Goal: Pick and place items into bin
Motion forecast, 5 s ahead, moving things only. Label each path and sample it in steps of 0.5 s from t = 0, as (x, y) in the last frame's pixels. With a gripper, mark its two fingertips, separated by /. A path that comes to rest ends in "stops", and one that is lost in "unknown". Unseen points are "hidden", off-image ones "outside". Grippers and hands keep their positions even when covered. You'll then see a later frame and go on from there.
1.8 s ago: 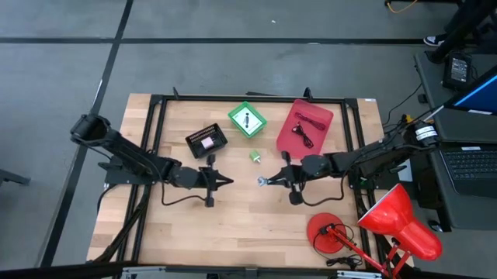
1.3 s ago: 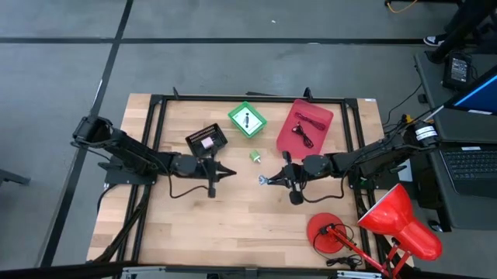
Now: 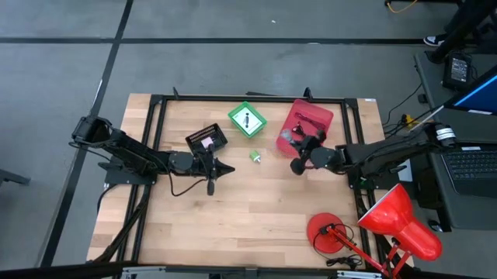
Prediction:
white coiled cable: (287, 136) (291, 135) (294, 135) (297, 136) (297, 141) stops
robot's right gripper: (291, 144)/(291, 144) (303, 139)/(303, 139) (304, 139)/(304, 139) (299, 142)/(299, 142) (298, 143)/(299, 142) (298, 143)/(300, 141) (297, 139)/(299, 137) (290, 137)/(290, 137) (288, 141)/(289, 141) (279, 153)/(279, 153) (273, 159)/(273, 159)

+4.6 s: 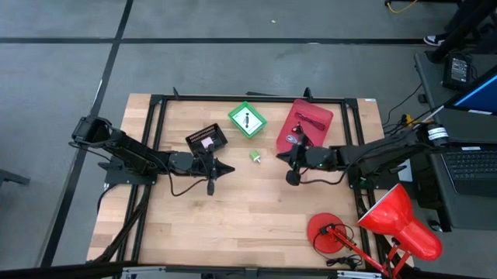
robot's left gripper: (235, 169)/(235, 169) (235, 170)/(235, 170) (238, 160)/(238, 160) (248, 154)/(248, 154) (251, 154)/(251, 154) (254, 147)/(252, 151) (256, 145)/(253, 155) (260, 143)/(258, 153) (260, 143)/(258, 155) (260, 149)/(258, 161) (257, 149)/(253, 160)
robot's right gripper: (277, 156)/(278, 155) (273, 161)/(273, 160) (273, 162)/(273, 162) (273, 157)/(273, 157) (279, 161)/(279, 161) stops

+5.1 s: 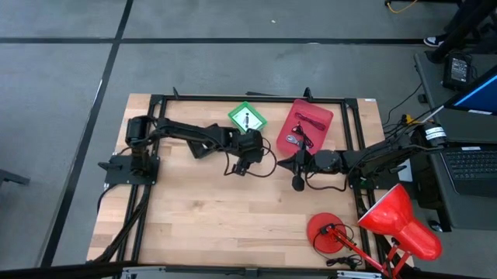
green charger plug: hidden hidden hidden hidden hidden hidden hidden hidden (246, 161) (240, 158) (234, 155)
robot's left gripper: (258, 150)/(253, 161) (257, 152)/(253, 162) (256, 153)/(252, 163) (257, 156)/(254, 166) (253, 156)/(251, 163) (255, 157)/(252, 166) (255, 159)/(253, 167) (251, 160)/(249, 166) (249, 158)/(247, 164) (240, 155)/(239, 161) (235, 153)/(234, 160)

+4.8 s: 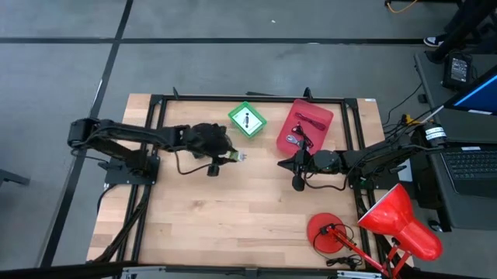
green charger plug: (237, 157) (229, 153) (224, 151) (217, 146) (210, 140) (204, 137) (199, 139) hidden hidden hidden hidden
robot's left gripper: (238, 153)/(237, 160) (230, 150)/(229, 157) (223, 150)/(222, 157) (220, 140)/(222, 146) (212, 134)/(214, 140) (201, 135)/(204, 140) (195, 139)/(199, 144) (197, 146)/(201, 151) (202, 146)/(206, 152) (202, 146)/(206, 154) (207, 141)/(209, 147)
robot's right gripper: (278, 164)/(278, 164) (278, 164)/(278, 164) (278, 164)/(278, 163) (278, 163)/(278, 163) (278, 162)/(278, 162) (278, 162)/(278, 162) (278, 152)/(278, 152) (277, 147)/(277, 147) stops

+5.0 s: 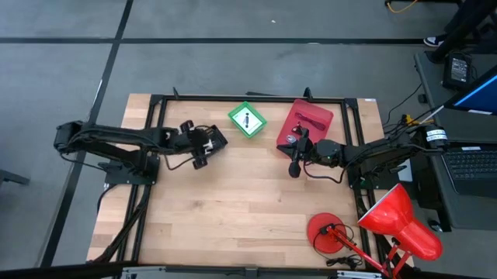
robot's left gripper: (207, 141)/(209, 147) (207, 141)/(207, 141) (205, 142)/(205, 142) (197, 138)/(197, 138) (195, 137)/(195, 137) (195, 140)/(195, 140) stops
robot's right gripper: (278, 147)/(278, 147) (278, 149)/(278, 149) (279, 150)/(279, 150) (278, 151)/(278, 151) (277, 152)/(277, 152) (289, 150)/(289, 150) (305, 152)/(305, 152) (311, 156)/(311, 156) (313, 159)/(313, 159) stops

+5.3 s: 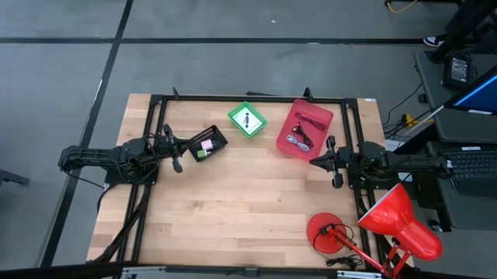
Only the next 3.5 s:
robot's right gripper: (311, 162)/(311, 162) (313, 165)/(313, 165) (314, 172)/(314, 172) stops

